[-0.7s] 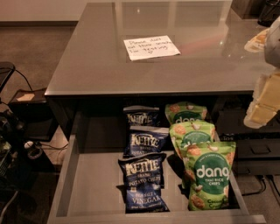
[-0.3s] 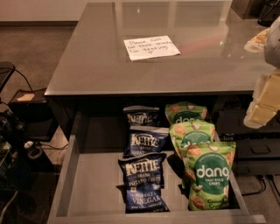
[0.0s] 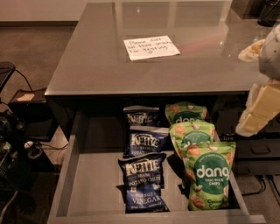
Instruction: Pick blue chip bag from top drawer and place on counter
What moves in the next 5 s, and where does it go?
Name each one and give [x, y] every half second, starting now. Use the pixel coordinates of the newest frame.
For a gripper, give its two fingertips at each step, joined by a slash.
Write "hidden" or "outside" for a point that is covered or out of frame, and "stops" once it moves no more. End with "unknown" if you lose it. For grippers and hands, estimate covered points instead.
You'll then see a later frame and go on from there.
robot gripper: [240, 57]/[242, 133] [218, 79]/[216, 151] [203, 91]/[199, 162] [192, 100]/[186, 169] [180, 108]/[173, 175] [166, 115]/[161, 180] [153, 121]/[151, 184] [144, 125]/[145, 188] [140, 129]/[140, 192] [137, 132]/[136, 195] [136, 133]/[137, 196]

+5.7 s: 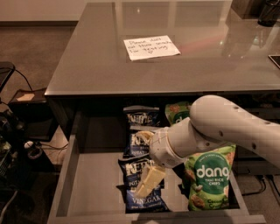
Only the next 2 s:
robot gripper: [137, 134]/[139, 196] [137, 137]/[140, 188] [140, 140]/[145, 187] [147, 147]/[151, 184] [150, 160]/[152, 173]

